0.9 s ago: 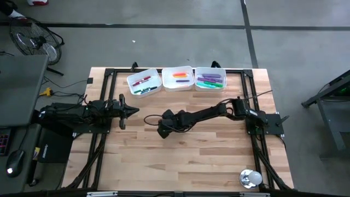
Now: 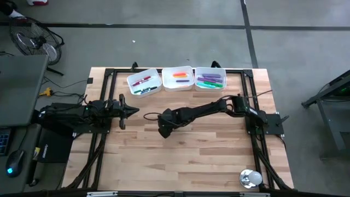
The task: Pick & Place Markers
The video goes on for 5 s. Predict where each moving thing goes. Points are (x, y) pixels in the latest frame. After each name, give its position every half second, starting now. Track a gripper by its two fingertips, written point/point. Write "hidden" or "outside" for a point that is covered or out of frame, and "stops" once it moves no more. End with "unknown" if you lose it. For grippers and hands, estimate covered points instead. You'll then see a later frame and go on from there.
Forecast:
robot's right gripper: (167, 127)/(172, 123) (163, 121)/(169, 117) (168, 126)/(171, 123) (170, 129)/(171, 128) (173, 135)/(173, 134) (179, 133)/(179, 132) (179, 131)/(179, 130) (179, 129)/(179, 128) (179, 109)/(179, 108) (178, 87)/(178, 86) (176, 72)/(176, 71)

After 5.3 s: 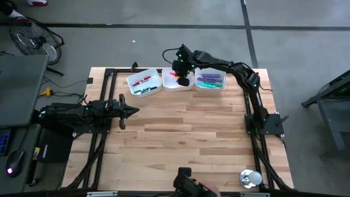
pink marker: (175, 74) (178, 78) (180, 81) hidden hidden hidden (182, 85) stops
robot's right gripper: (175, 74)/(176, 74) (179, 79)/(179, 79) (179, 81)/(179, 77) (178, 82)/(179, 77) (172, 105)/(172, 100) (177, 129)/(178, 124) (201, 110)/(203, 107) (216, 111)/(215, 107) (217, 115)/(216, 111) stops

